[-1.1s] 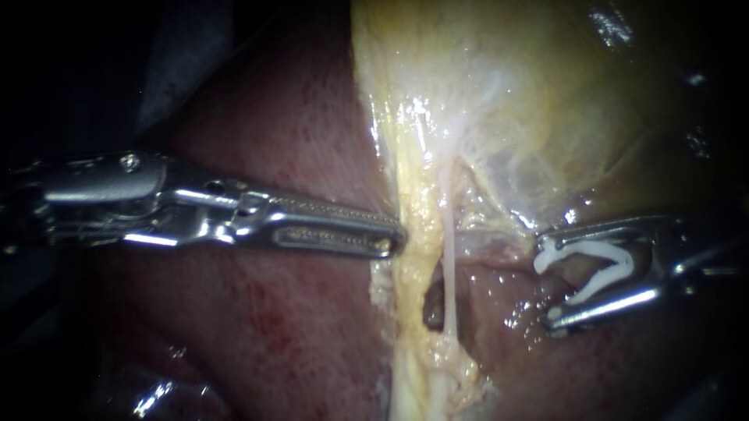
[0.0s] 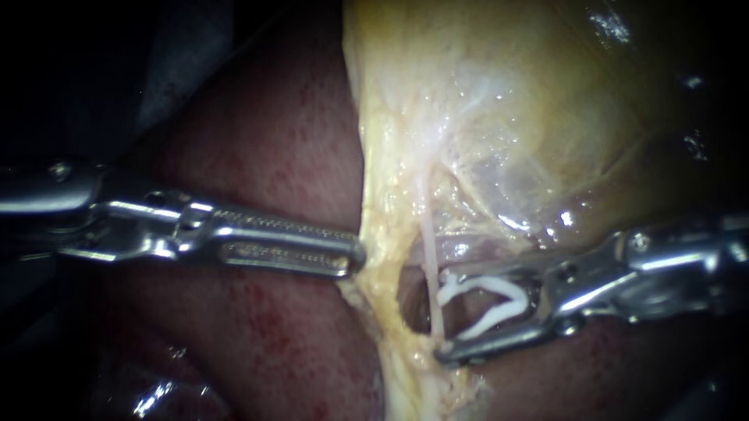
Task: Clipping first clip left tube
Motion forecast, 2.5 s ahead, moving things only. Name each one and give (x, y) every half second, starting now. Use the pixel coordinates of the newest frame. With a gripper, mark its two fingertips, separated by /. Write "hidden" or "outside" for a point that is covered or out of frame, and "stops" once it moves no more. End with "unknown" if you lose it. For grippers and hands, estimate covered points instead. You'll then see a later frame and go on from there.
white surgical clip: (486, 304) (438, 324) (421, 326) (405, 347) (380, 354) (377, 353)
right gripper: (442, 278)/(439, 355) (400, 298)/(392, 373) (392, 301)/(378, 367) (376, 319)/(359, 389) (349, 333)/(339, 399) (339, 354)/(339, 373)

